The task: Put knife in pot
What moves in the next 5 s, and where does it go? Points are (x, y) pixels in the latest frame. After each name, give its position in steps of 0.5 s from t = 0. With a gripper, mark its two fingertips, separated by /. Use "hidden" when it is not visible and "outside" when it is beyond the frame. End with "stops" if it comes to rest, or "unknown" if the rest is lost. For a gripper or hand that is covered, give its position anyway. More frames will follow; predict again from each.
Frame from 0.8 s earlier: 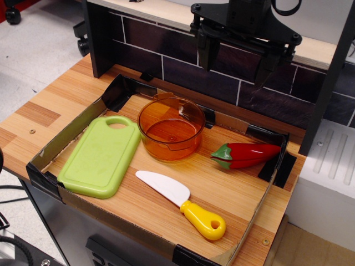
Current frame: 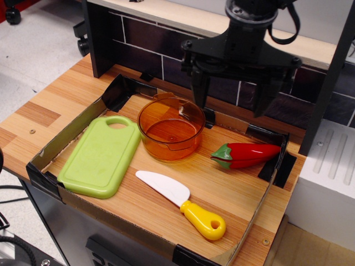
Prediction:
toy knife with white blade and yellow handle: (183, 203) (183, 203) (183, 203) (183, 203) (182, 204) (182, 205) (192, 205) (185, 204) (186, 188) (188, 138) (156, 91)
black robot gripper: (200, 108)/(257, 116) (206, 156)/(260, 146) (213, 203)/(263, 176) (191, 222)/(239, 196) (178, 236)/(223, 211) (182, 239)/(221, 218) (194, 233)/(217, 219) (194, 234)/(213, 217) (200, 218)/(217, 199) (201, 164)/(218, 146) (169, 113)/(184, 98)

